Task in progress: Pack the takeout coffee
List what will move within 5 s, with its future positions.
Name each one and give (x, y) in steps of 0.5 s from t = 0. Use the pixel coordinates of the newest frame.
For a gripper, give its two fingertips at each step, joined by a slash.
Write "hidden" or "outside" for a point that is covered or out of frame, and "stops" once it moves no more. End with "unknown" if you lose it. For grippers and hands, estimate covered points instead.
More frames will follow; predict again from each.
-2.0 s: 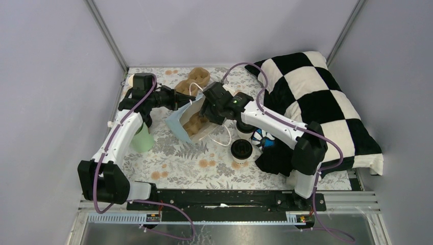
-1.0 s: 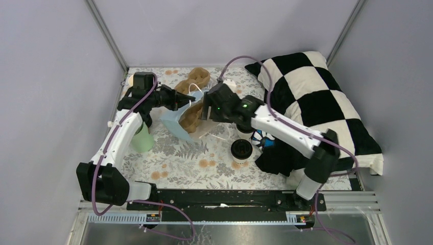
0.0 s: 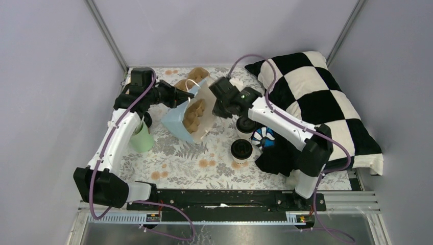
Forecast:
light blue paper bag: (191, 111) (195, 109) (195, 114) (195, 115) (197, 120) (199, 120) (202, 120) (206, 119) stops
brown cardboard cup carrier: (194, 116) (198, 117) (195, 119) (195, 120) (196, 122) (198, 120) (200, 118) (204, 118) (203, 118) (204, 122) (205, 124)
robot's left gripper: (193, 94)/(193, 94) (183, 115)/(183, 115) (180, 117)/(181, 114) (160, 101)/(178, 87) (177, 106)/(198, 99) (180, 109)/(186, 107) (183, 107)/(183, 107) (186, 105)/(186, 105) (187, 108)/(187, 108) stops
robot's right gripper: (216, 113)/(217, 114) (217, 103)/(217, 103) (210, 104)/(210, 104) (209, 104)/(209, 104) (210, 101)/(210, 101) (210, 101)/(210, 101) (210, 103)/(220, 99) (210, 109)/(227, 100) (207, 126)/(210, 125) (209, 125)/(215, 122) (211, 128)/(218, 124)

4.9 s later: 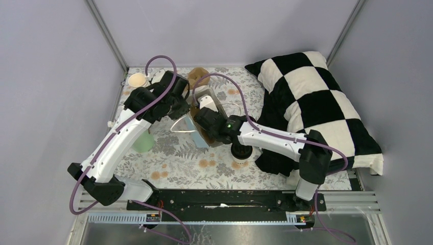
robot's left gripper: (187, 110)/(187, 110) (187, 113)/(187, 113) (181, 118)/(181, 118) (181, 119)/(181, 119) (181, 118)/(181, 118) (181, 118)/(181, 118) (180, 117)/(180, 117) (179, 116)/(179, 116) (180, 114)/(180, 114) (179, 111)/(179, 111) (173, 103)/(173, 103)
robot's right gripper: (211, 128)/(218, 124) (212, 125)/(212, 125) (209, 129)/(209, 129) (210, 127)/(214, 124) (205, 129)/(217, 121) (207, 119)/(208, 119) (203, 124)/(209, 120) (201, 105)/(220, 94) (215, 120)/(233, 106) (212, 106)/(214, 105) (207, 100)/(207, 100)

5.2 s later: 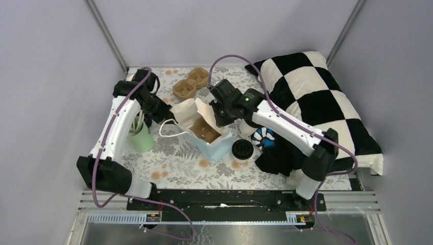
light blue paper bag: (204, 129) (198, 116) (199, 124) (191, 116) (190, 116) (185, 107) (178, 95) (187, 109) (193, 121) (191, 126) (191, 132)
brown cardboard cup carrier: (205, 131) (198, 119) (199, 127) (191, 118) (190, 118) (191, 108) (186, 95) (190, 110) (194, 125) (192, 130) (191, 136)
white coffee cup with black lid: (248, 126) (253, 120) hidden (211, 89) (211, 88) hidden hidden (212, 87) hidden (212, 87) (212, 87)
robot's left gripper: (177, 123)/(177, 123) (171, 107)/(171, 107) (168, 96)/(168, 96) (167, 109)/(167, 109) (165, 125)/(165, 125) (162, 97)/(162, 97) (162, 100)/(162, 100) (159, 104)/(159, 104) (161, 99)/(161, 99) (167, 120)/(167, 120) (161, 124)/(166, 119)
robot's right gripper: (218, 124)/(218, 124) (212, 108)/(212, 108) (202, 104)/(202, 104) (208, 117)/(208, 117) (211, 124)/(211, 124) (199, 100)/(199, 100) (198, 103)/(198, 103) (204, 111)/(204, 111) (201, 103)/(201, 103) (196, 113)/(213, 109) (224, 68)/(243, 72)

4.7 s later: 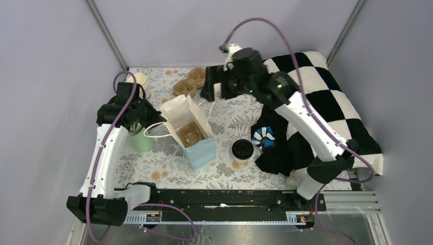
white coffee cup with black lid: (212, 87) (212, 87) (212, 87) (212, 87) (211, 87) (216, 83) (227, 68) (231, 60) (229, 60) (227, 64) (227, 67)
robot's left gripper: (165, 120)/(165, 120) (155, 126)/(167, 113) (149, 117)/(166, 104) (150, 115)/(167, 103) (150, 115)/(167, 103) (151, 110)/(168, 99) (168, 88)/(179, 79) (212, 81)/(213, 76) (222, 82)/(221, 78) (220, 80)/(219, 74) (223, 82)/(222, 77)
robot's right gripper: (202, 94)/(221, 89) (217, 75)/(234, 81) (212, 85)/(224, 93) (209, 85)/(219, 94) (208, 84)/(216, 91) (211, 86)/(219, 93) (222, 67)/(233, 68) (231, 59)/(237, 57) (225, 62)/(230, 62) (223, 66)/(227, 66) (223, 67)/(227, 68)

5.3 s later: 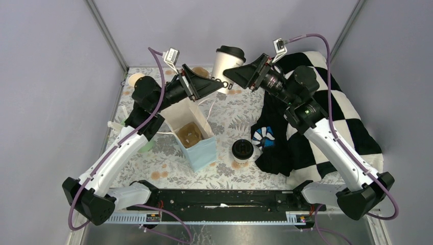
white coffee cup with black lid: (227, 69) (224, 85) (219, 98) (216, 106) (218, 107) (219, 108) (218, 110) (217, 112) (216, 113) (215, 113) (219, 110)
robot's left gripper: (222, 84)/(223, 83) (212, 96)/(218, 102) (202, 106)/(208, 118) (204, 110)/(210, 123) (206, 111)/(211, 123) (207, 112)/(212, 124) (206, 114)/(211, 125) (206, 117)/(211, 127) (198, 108)/(209, 122) (155, 94)/(178, 91) (150, 96)/(173, 97)
robot's right gripper: (224, 71)/(229, 72) (247, 102)/(259, 93) (238, 93)/(244, 92) (234, 99)/(241, 99) (232, 100)/(237, 101) (231, 99)/(234, 101) (228, 102)/(232, 103) (227, 104)/(231, 105) (223, 108)/(228, 109) (225, 105)/(231, 105) (229, 104)/(235, 103)

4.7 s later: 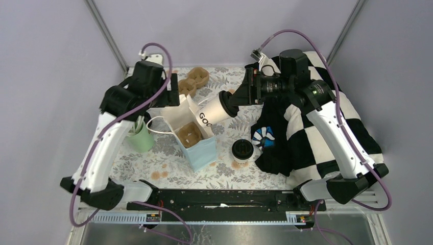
light blue paper bag: (191, 132) (191, 132) (192, 132) (192, 131) (193, 128) (193, 125) stops
brown cardboard cup carrier: (191, 136) (191, 136) (191, 136) (193, 135) hidden hidden hidden hidden (192, 120) stops
white coffee cup with black lid: (217, 109) (220, 111) (219, 115) (210, 116) hidden hidden hidden hidden hidden hidden hidden
robot's left gripper: (153, 98)/(176, 97) (162, 93)/(183, 97) (174, 99)/(182, 102) (176, 102)/(176, 102) (175, 108)/(175, 108) (175, 105)/(175, 105) (175, 106)/(175, 106) (174, 107)/(174, 107) (174, 108)/(174, 108) (173, 111)/(173, 111) (176, 115)/(176, 115)
robot's right gripper: (226, 103)/(233, 103) (231, 106)/(237, 104) (229, 109)/(236, 106) (210, 116)/(221, 106) (197, 128)/(208, 112) (190, 138)/(199, 120) (194, 139)/(203, 120) (199, 136)/(207, 117) (205, 142)/(209, 124) (207, 140)/(210, 122) (207, 138)/(209, 120)

